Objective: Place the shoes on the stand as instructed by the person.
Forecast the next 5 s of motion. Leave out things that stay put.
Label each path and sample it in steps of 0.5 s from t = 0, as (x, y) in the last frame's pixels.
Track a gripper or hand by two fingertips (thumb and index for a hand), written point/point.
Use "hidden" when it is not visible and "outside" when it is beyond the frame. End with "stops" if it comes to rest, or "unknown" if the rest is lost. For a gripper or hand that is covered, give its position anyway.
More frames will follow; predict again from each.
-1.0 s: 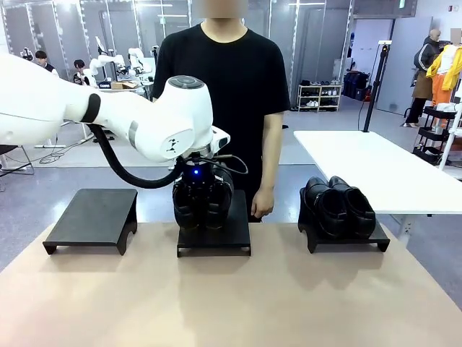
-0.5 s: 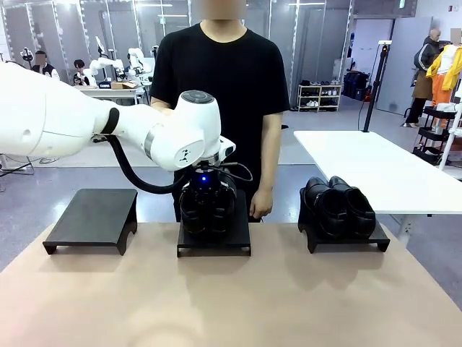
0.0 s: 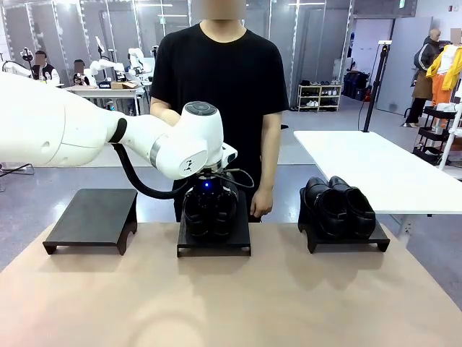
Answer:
human hand on the left: outside outside outside outside outside outside outside outside (189, 165)/(186, 173) (188, 182)/(185, 189) (188, 199)/(184, 204)
robot's left gripper: (212, 211)/(210, 211) (221, 209)/(200, 209) (226, 206)/(200, 206) (228, 203)/(200, 203) (228, 204)/(200, 204) (228, 204)/(200, 204) (231, 202)/(202, 203) (210, 176)/(179, 185) (142, 182)/(120, 202) (41, 197)/(41, 225) outside

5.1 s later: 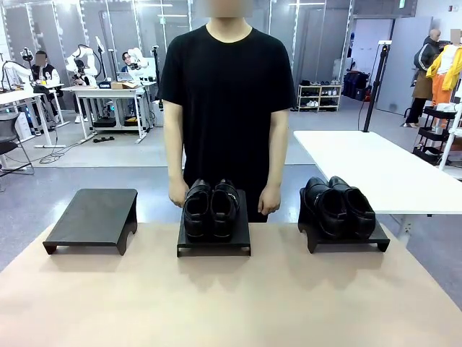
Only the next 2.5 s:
human hand on the right: (258, 212)/(263, 215) (268, 212)/(273, 215) stops

